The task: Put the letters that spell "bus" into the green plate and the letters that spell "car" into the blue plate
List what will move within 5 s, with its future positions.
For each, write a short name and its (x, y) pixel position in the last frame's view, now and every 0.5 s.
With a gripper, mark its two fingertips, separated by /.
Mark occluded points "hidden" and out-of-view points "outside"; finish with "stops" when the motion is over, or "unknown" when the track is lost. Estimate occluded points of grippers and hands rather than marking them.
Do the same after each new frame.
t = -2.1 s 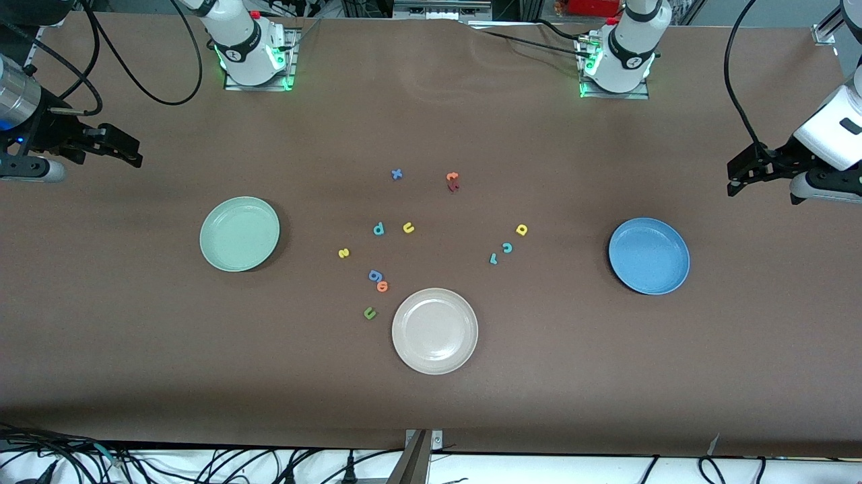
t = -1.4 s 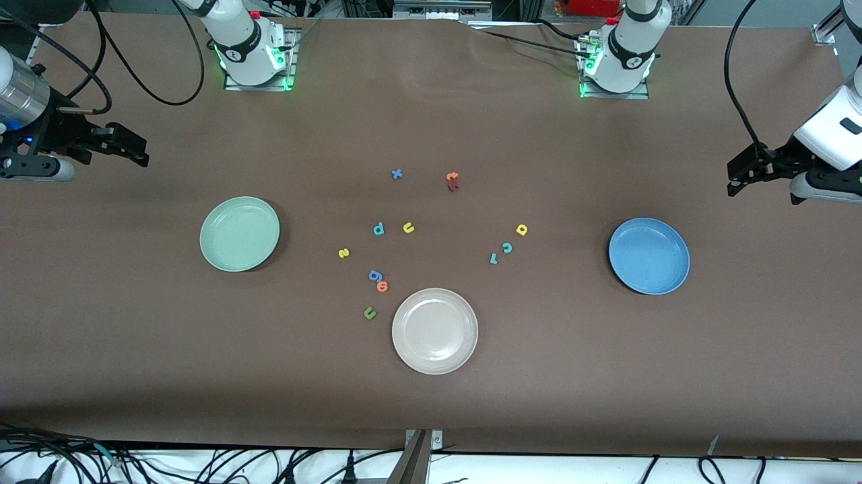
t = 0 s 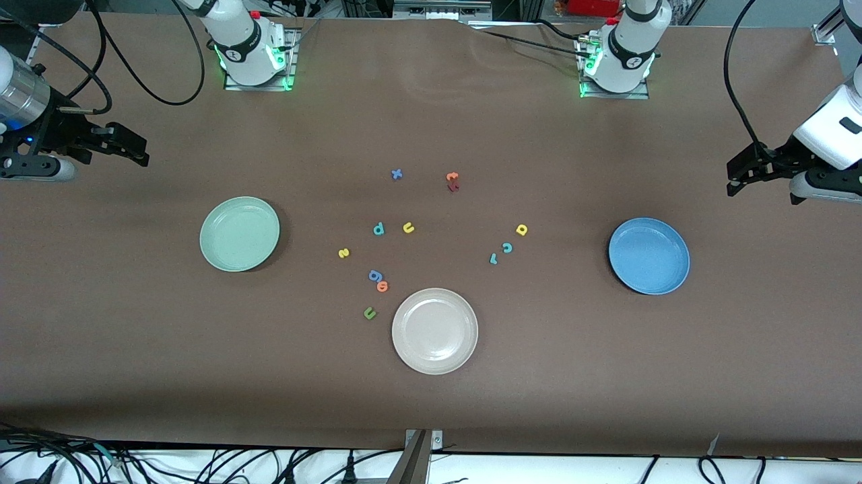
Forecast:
robot's left gripper: (731, 191)/(789, 198) (731, 191)/(789, 198) (731, 191)/(789, 198) (731, 191)/(789, 198) (731, 191)/(789, 198) (731, 191)/(790, 198) (731, 191)/(790, 198) (731, 191)/(790, 198) (733, 191)/(792, 198) (716, 196)/(772, 203) (683, 200)/(734, 210)
robot's right gripper: (93, 160)/(145, 162) (93, 159)/(145, 162) (93, 159)/(145, 162) (114, 150)/(165, 150) (185, 170)/(233, 170) (260, 207)/(302, 213) (311, 227)/(346, 232) (326, 235)/(348, 237) (331, 245)/(351, 246) (334, 252)/(353, 251) (335, 254)/(352, 253)

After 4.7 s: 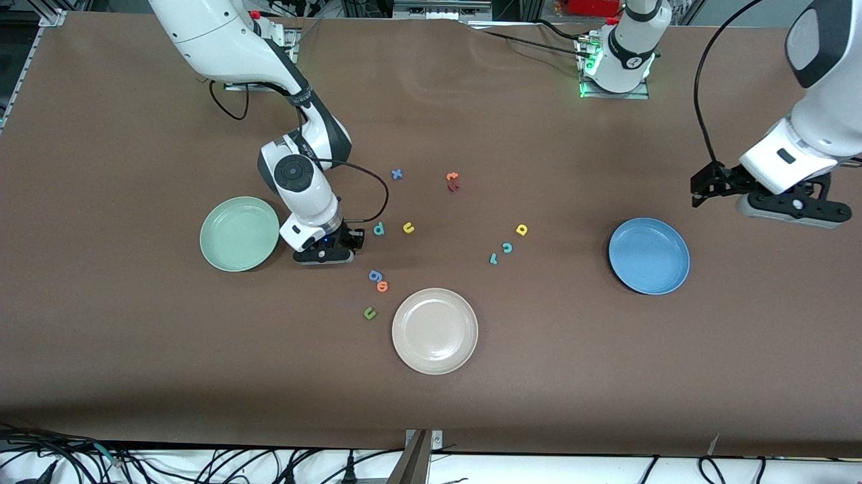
robot's left gripper: (695, 202)/(748, 211) (657, 198)/(704, 209) (597, 206)/(637, 225) (550, 215)/(582, 235) (530, 219)/(558, 239) (519, 221)/(546, 240) (509, 219)/(535, 236) (509, 221)/(532, 237) (511, 225)/(524, 234) (519, 231)/(528, 237) (575, 256)/(586, 262)
robot's right gripper: (336, 253)/(353, 253) (336, 255)/(351, 253) (338, 256)/(348, 255) (286, 247)/(298, 245) (235, 234)/(246, 232) (226, 234)/(253, 228) (275, 223)/(311, 225) (342, 220)/(371, 234) (361, 224)/(382, 238) (367, 225)/(383, 236) (371, 228)/(383, 235)

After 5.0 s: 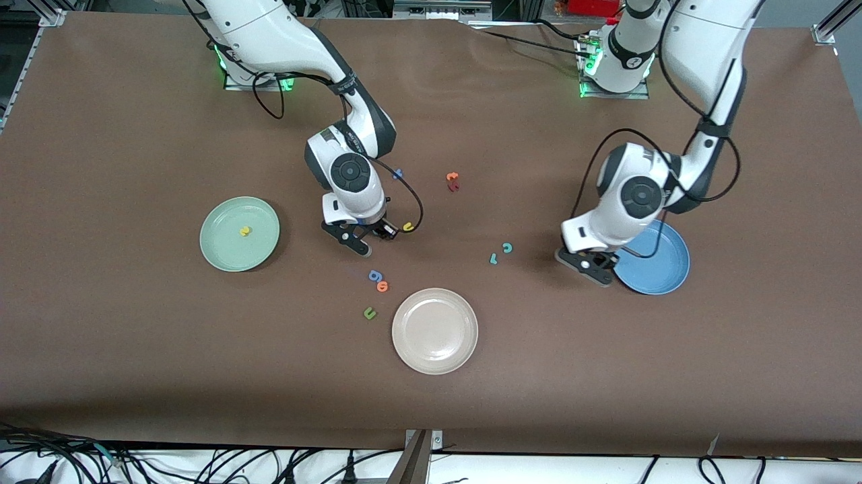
robot's left gripper: (573, 255)/(583, 261) (629, 265)/(640, 272) (644, 260)/(655, 266) (638, 258)/(653, 268) (571, 245)/(591, 261) (536, 237)/(562, 245) (512, 242)/(538, 237) (507, 248)/(530, 240) (501, 248)/(523, 241) stops
robot's right gripper: (371, 228)/(383, 235) (373, 229)/(382, 234) (343, 230)/(353, 234) (262, 230)/(274, 233) (223, 229)/(235, 229) (211, 226)/(241, 227) (270, 211)/(305, 222) (362, 204)/(385, 229) (398, 208)/(416, 232) (400, 216)/(414, 236) (406, 224)/(412, 231)

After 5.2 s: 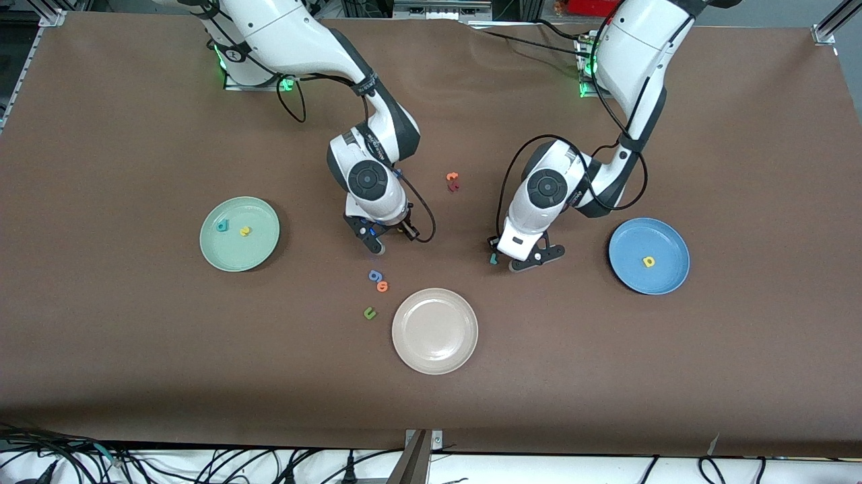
robot's left gripper: (499, 248)/(516, 243) (502, 248)/(513, 244) (521, 259)/(530, 259) (572, 275)/(581, 278) (629, 267)/(638, 272) (632, 246)/(642, 252) (619, 247)/(650, 265) (549, 242)/(580, 254) (492, 233)/(522, 244) (485, 244)/(510, 253) (480, 247)/(502, 256)
robot's right gripper: (400, 222)/(406, 229) (344, 221)/(353, 226) (262, 224)/(272, 227) (239, 222)/(259, 226) (243, 222)/(279, 229) (196, 210)/(239, 213) (148, 162)/(199, 163) (141, 171)/(193, 170) (75, 154)/(129, 158) stops

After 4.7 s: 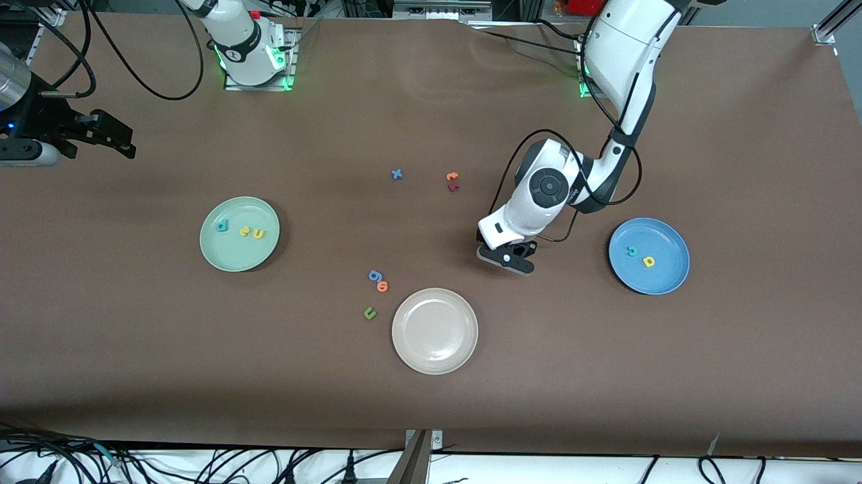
robot's left gripper: (484, 245)/(506, 254) (482, 251)/(503, 259) (486, 254)/(505, 261) (489, 255)/(499, 260) (494, 259)/(498, 260) (525, 274)/(530, 276) (586, 258)/(590, 260) (629, 238)/(634, 241) (629, 236)/(638, 241) (646, 246)/(681, 267) (649, 261)/(694, 282)

